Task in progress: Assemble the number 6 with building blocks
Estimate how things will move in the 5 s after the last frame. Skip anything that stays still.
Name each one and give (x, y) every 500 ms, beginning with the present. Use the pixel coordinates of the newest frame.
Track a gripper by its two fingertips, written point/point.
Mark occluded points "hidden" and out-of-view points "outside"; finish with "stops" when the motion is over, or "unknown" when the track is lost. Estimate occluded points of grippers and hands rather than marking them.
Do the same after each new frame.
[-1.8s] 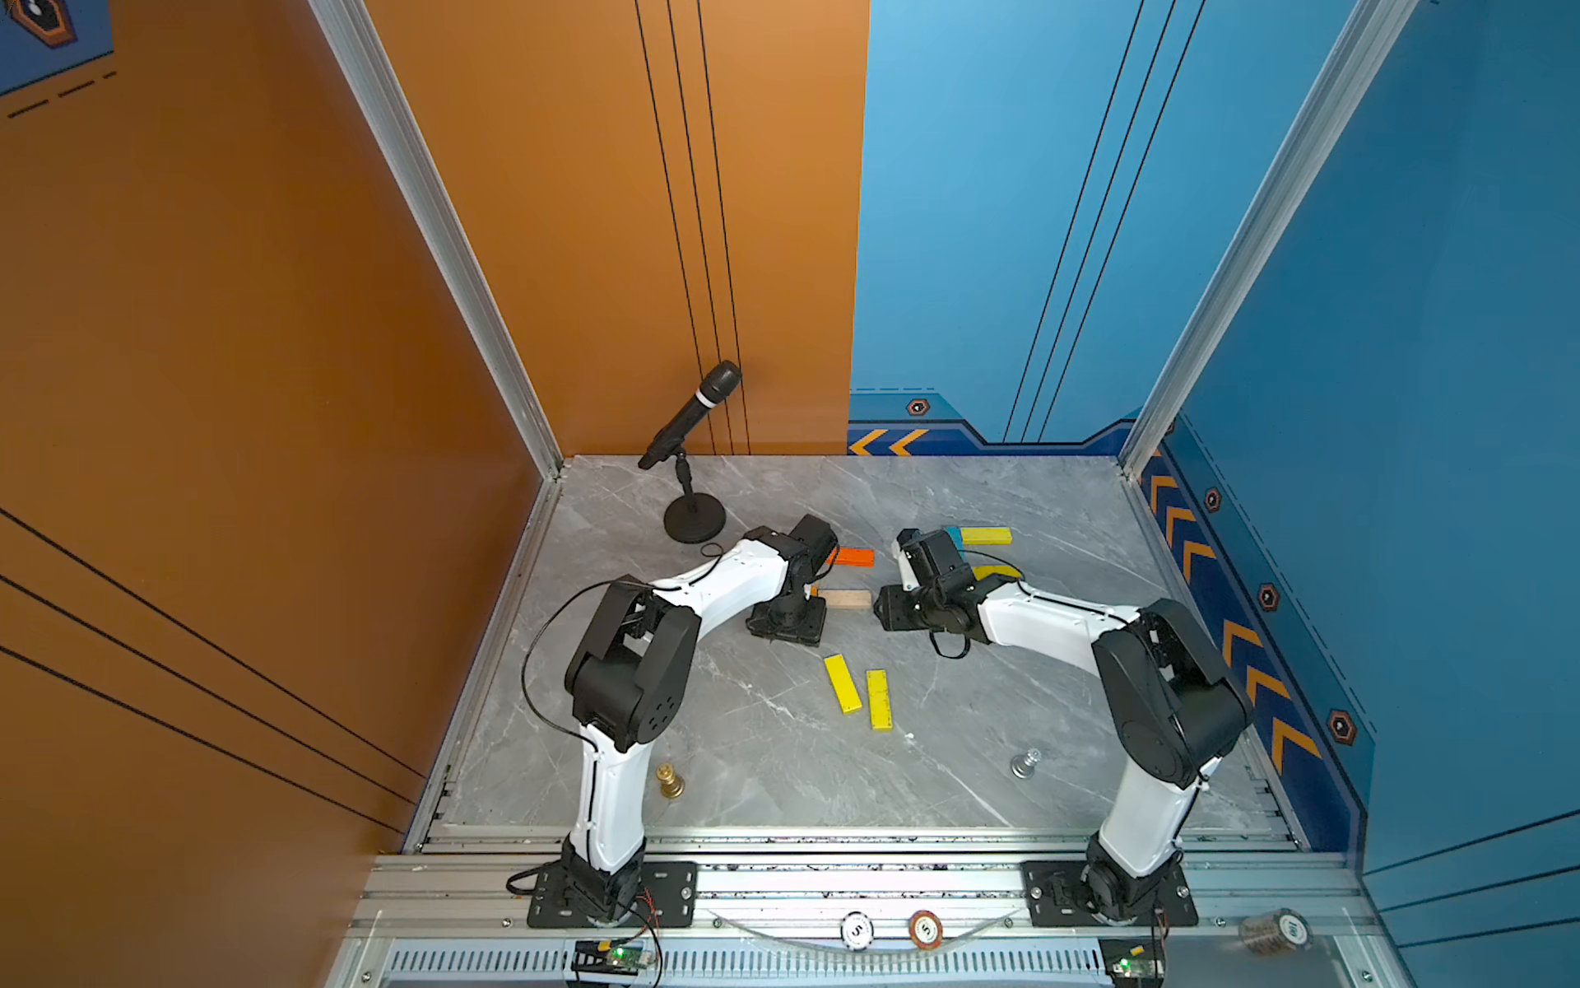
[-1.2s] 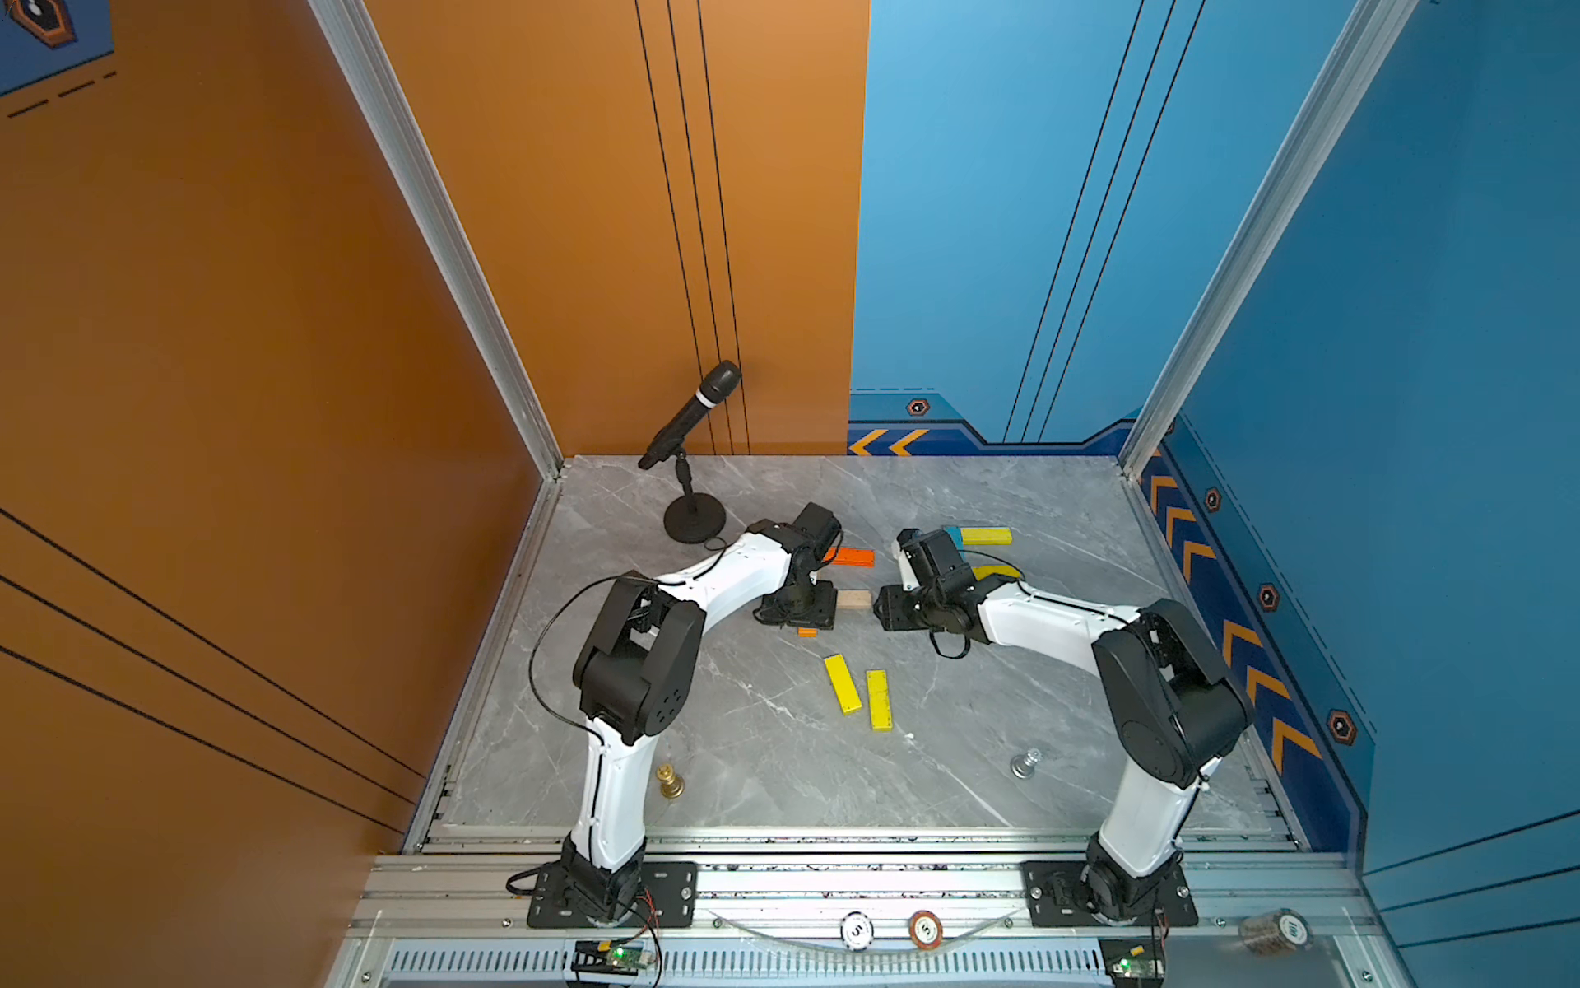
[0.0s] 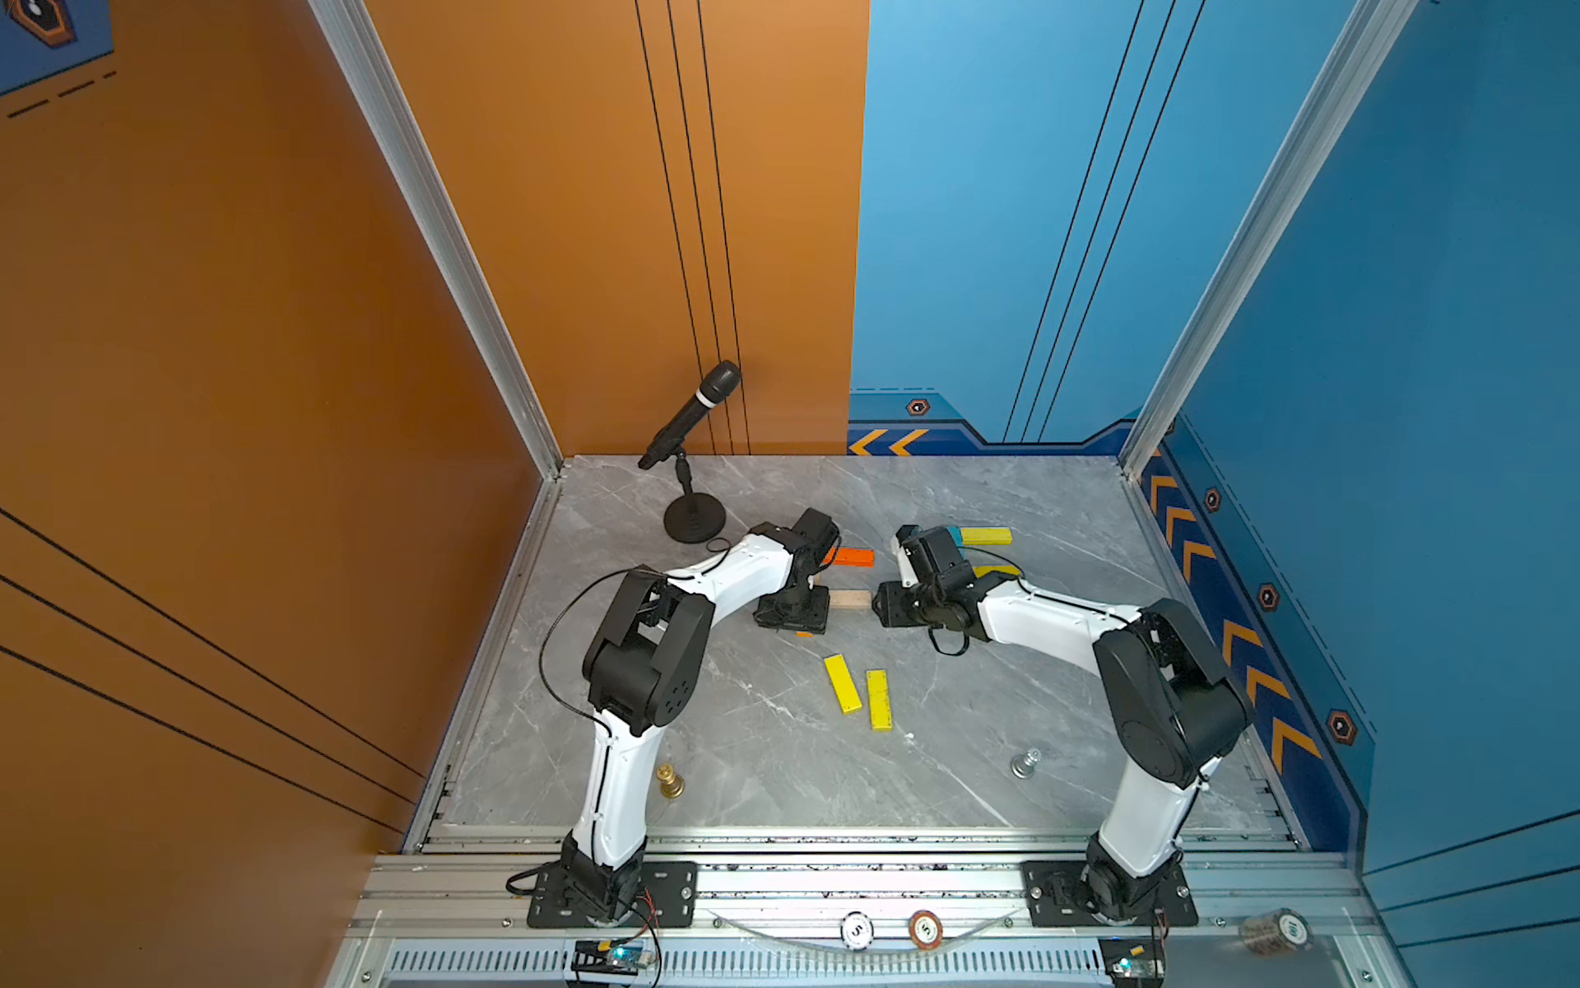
robot's left gripper: (781, 625)/(815, 629) (785, 618)/(825, 621) (745, 597)/(791, 590) stops
robot's right gripper: (875, 605)/(899, 604) (868, 602)/(893, 601) (844, 610)/(869, 606) (833, 627)/(851, 623) (876, 589)/(896, 591) (868, 581)/(883, 583) (869, 583)/(882, 585) (870, 584)/(881, 586) (869, 585)/(879, 587) (867, 585)/(880, 587) (885, 579)/(907, 579)

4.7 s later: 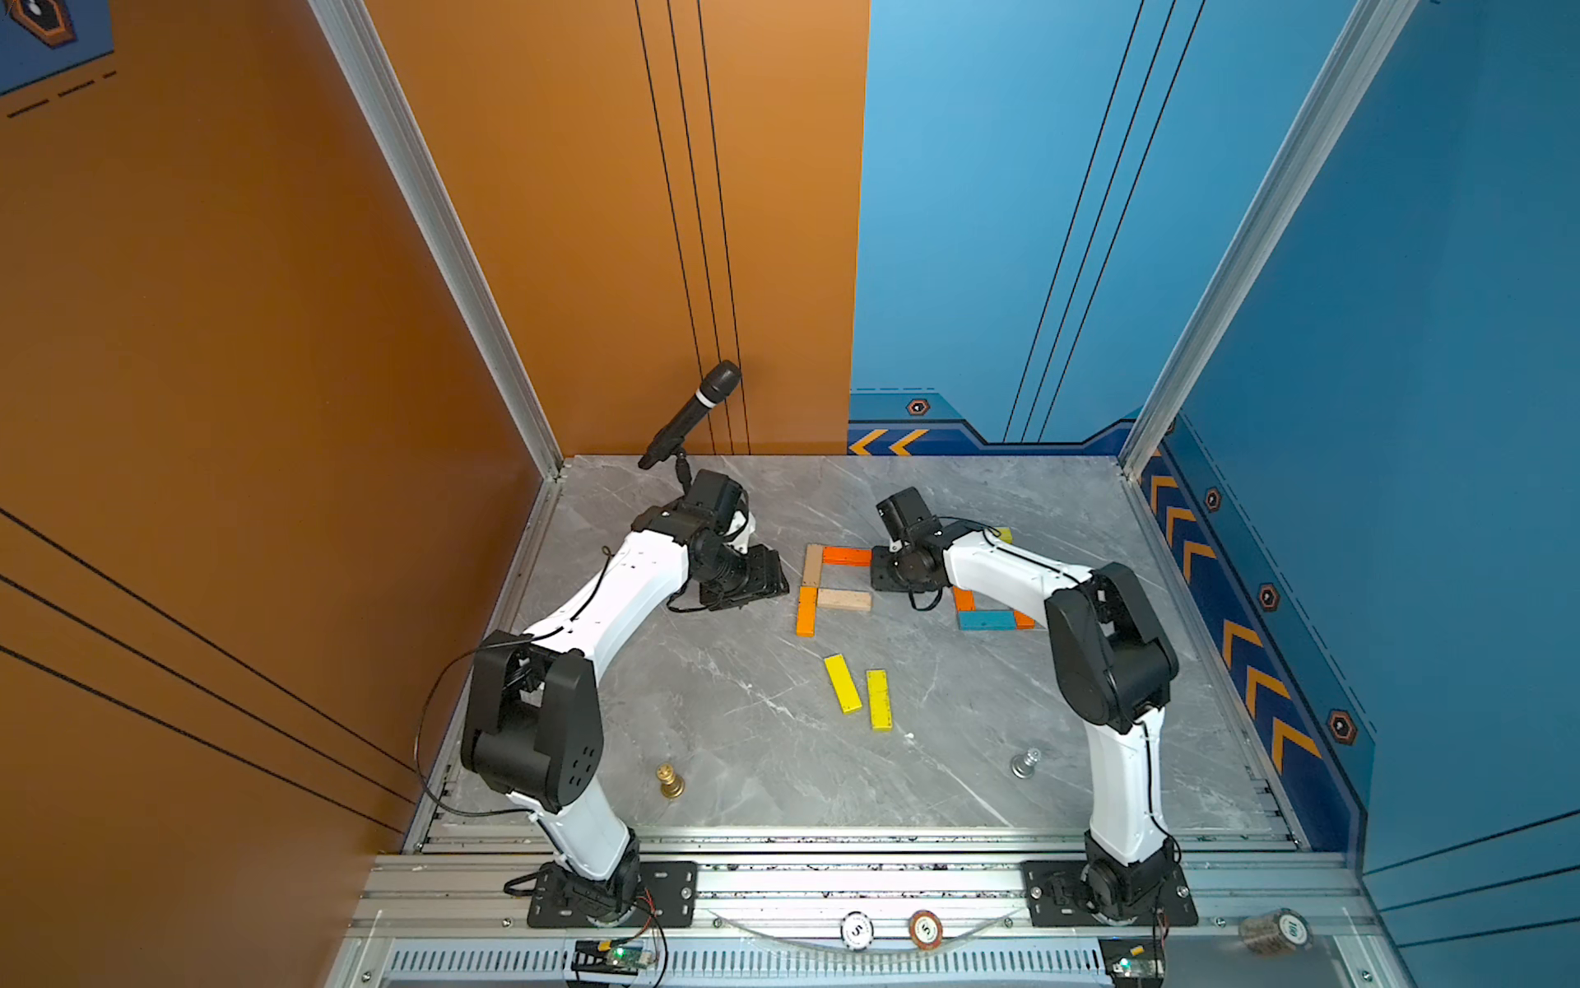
yellow block: (879, 699) (879, 699) (879, 699) (879, 699) (876, 684) (872, 664) (867, 648) (863, 645) stops
robot's right gripper: (875, 577)/(894, 578) (882, 635)/(907, 633) (873, 687)/(901, 682) (865, 703)/(892, 697) (877, 680)/(896, 678) (862, 662)/(880, 663) (858, 646)/(876, 647) (854, 642)/(872, 644) stops

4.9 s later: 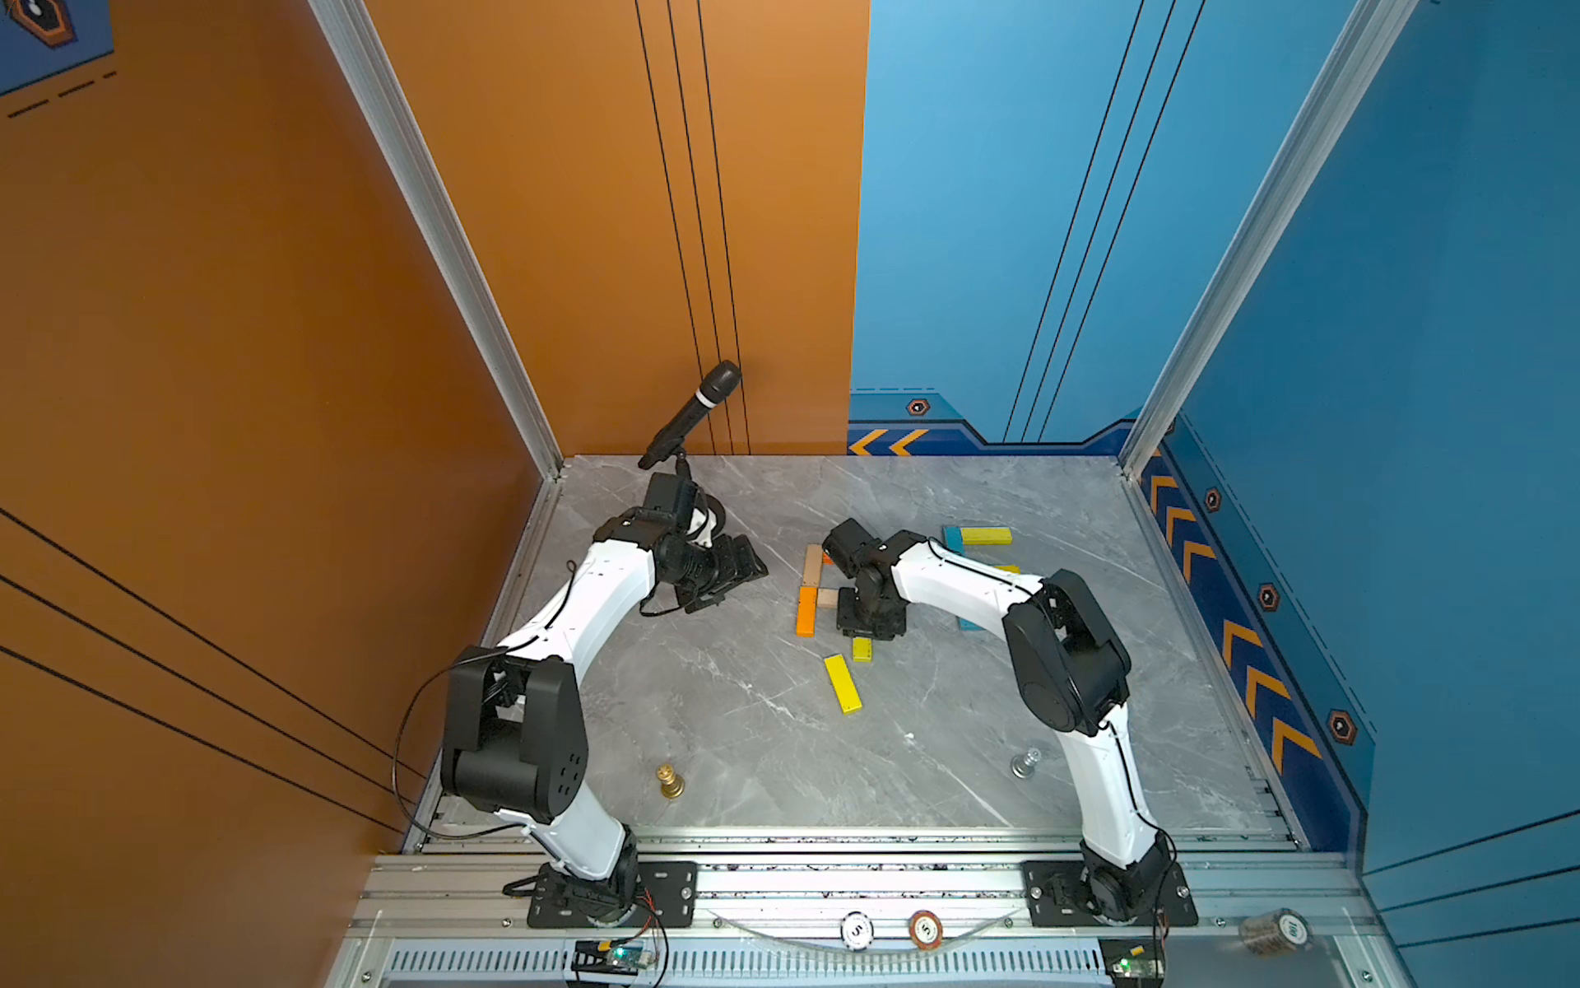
yellow block: (842, 682) (842, 682) (842, 682) (842, 682) (842, 682) (842, 682) (842, 682) (842, 684) (834, 692) (812, 694) (805, 686)
robot's left gripper: (724, 595)/(765, 571) (724, 595)/(765, 571) (721, 594)/(762, 570) (721, 594)/(761, 570) (721, 594)/(761, 570) (721, 594)/(761, 570) (721, 593)/(761, 569) (712, 590)/(751, 565) (705, 589)/(745, 563) (693, 586)/(731, 559) (688, 585)/(726, 557)
robot's right gripper: (852, 633)/(871, 635) (850, 632)/(873, 635) (852, 625)/(880, 628) (874, 655)/(899, 653) (864, 672)/(885, 669) (860, 669)/(880, 665) (841, 677)/(863, 668) (837, 694)/(858, 683) (835, 706)/(851, 695) (816, 712)/(827, 699) (813, 703)/(822, 687)

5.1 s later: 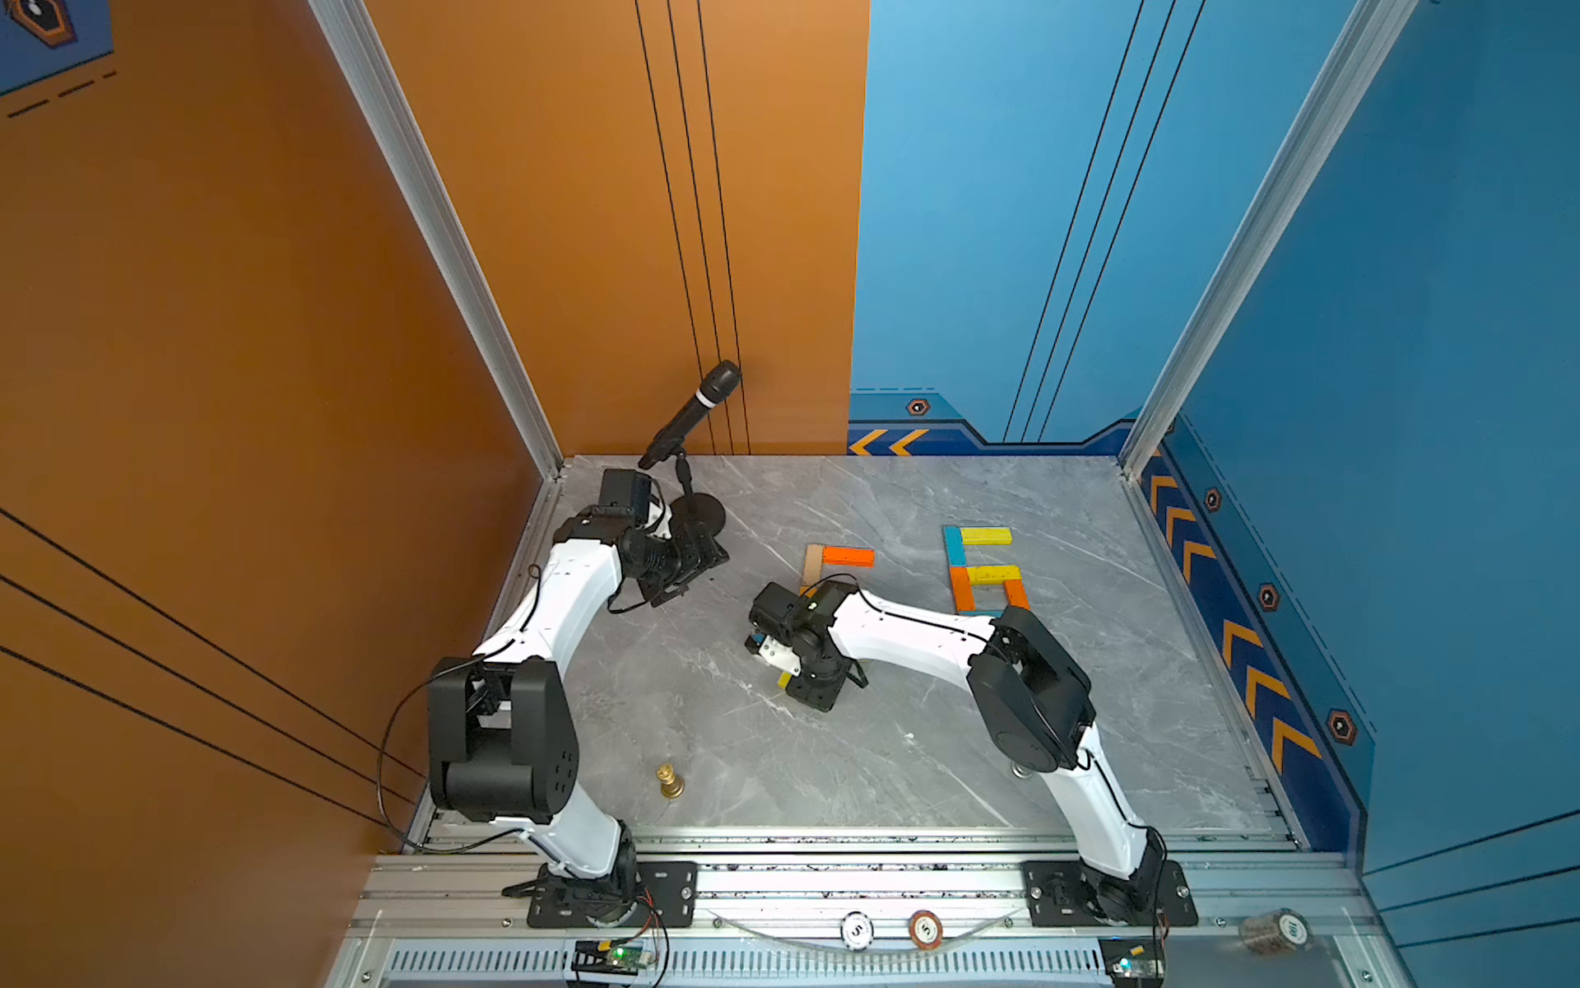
robot's left gripper: (688, 585)/(726, 557) (688, 585)/(726, 557) (690, 585)/(733, 563) (735, 592)/(787, 602) (783, 625)/(814, 668) (793, 653)/(802, 697) (796, 656)/(800, 690) (798, 658)/(801, 686) (803, 651)/(806, 674) (807, 644)/(810, 669) (808, 615)/(814, 651)
robot's right gripper: (816, 702)/(825, 682) (819, 692)/(831, 669) (817, 670)/(833, 646) (856, 590)/(884, 574) (927, 555)/(960, 555) (940, 548)/(970, 551) (914, 560)/(942, 558) (907, 567)/(935, 564) (907, 566)/(934, 563) (904, 561)/(931, 558) (902, 554)/(929, 551)

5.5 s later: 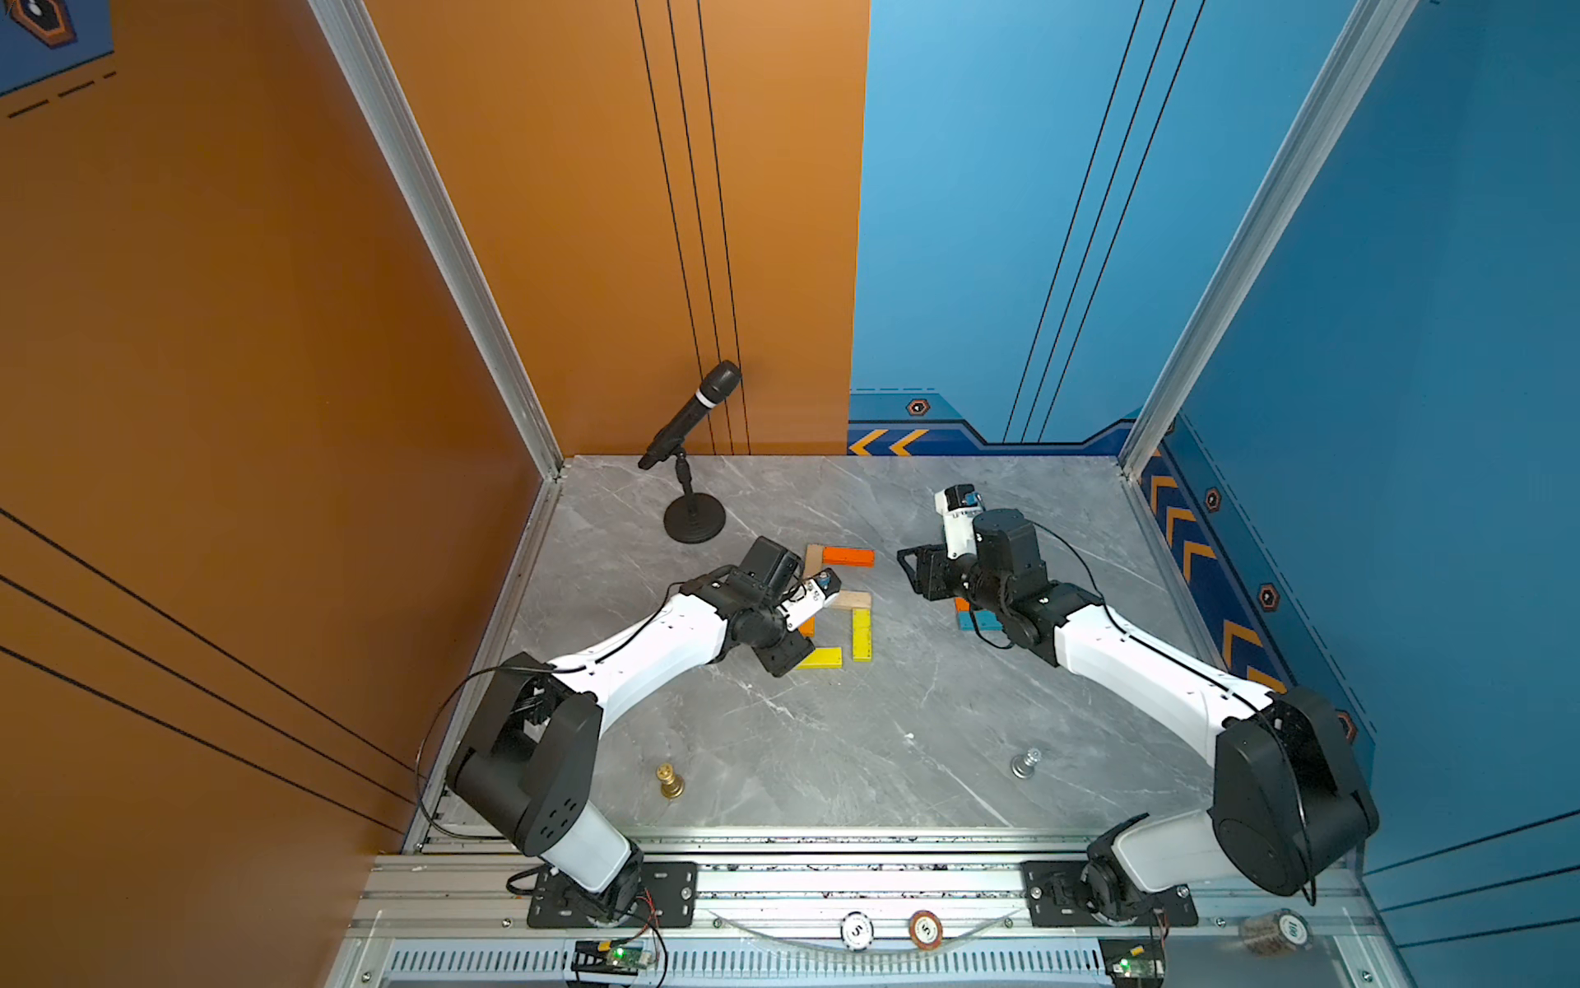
robot's left gripper: (780, 621)/(804, 655) (767, 654)/(797, 682) (772, 662)/(794, 682) (784, 664)/(800, 678) (786, 661)/(802, 674) (785, 660)/(807, 678) (789, 664)/(814, 682) (788, 663)/(818, 682) stops

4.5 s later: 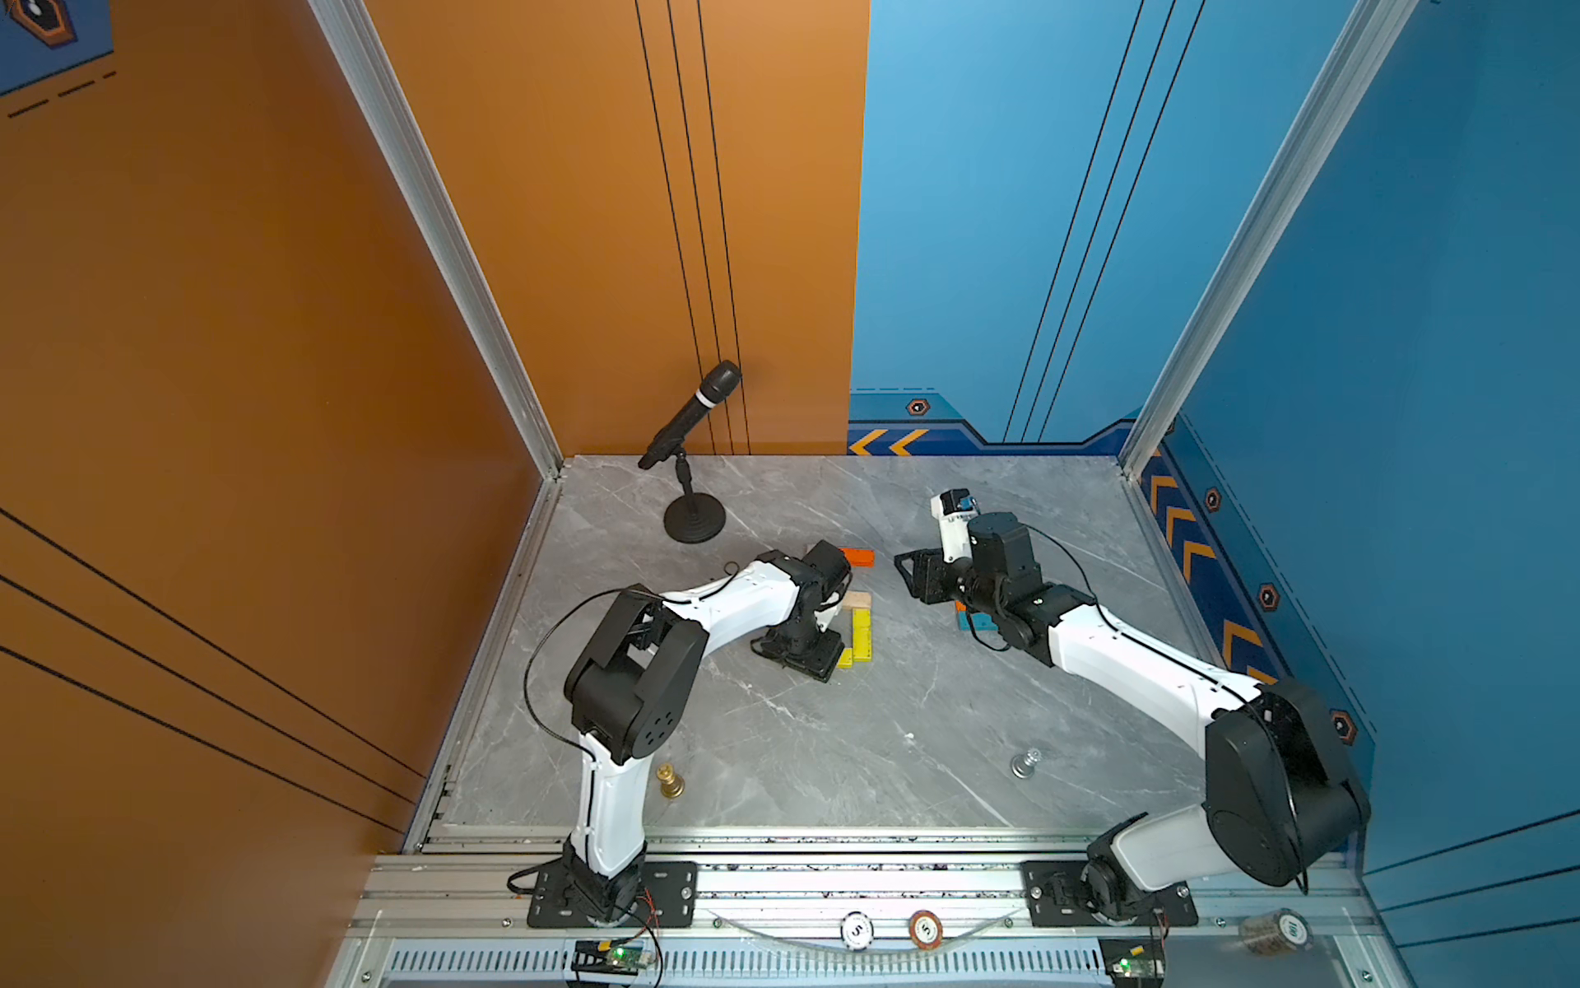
robot's left gripper: (794, 665)/(828, 680) (794, 668)/(829, 680) (790, 666)/(824, 677) (790, 663)/(821, 672) (788, 659)/(818, 667) (788, 659)/(819, 666) (788, 658)/(818, 665) (789, 655)/(820, 662) (782, 627)/(823, 631) (741, 598)/(794, 596) (737, 593)/(789, 591)
robot's right gripper: (896, 560)/(924, 557) (896, 561)/(924, 557) (897, 566)/(924, 562) (897, 566)/(924, 562) (897, 566)/(924, 562) (897, 566)/(924, 563) (897, 566)/(925, 563) (897, 566)/(925, 563) (883, 586)/(911, 579) (851, 669)/(888, 649) (853, 681)/(890, 662)

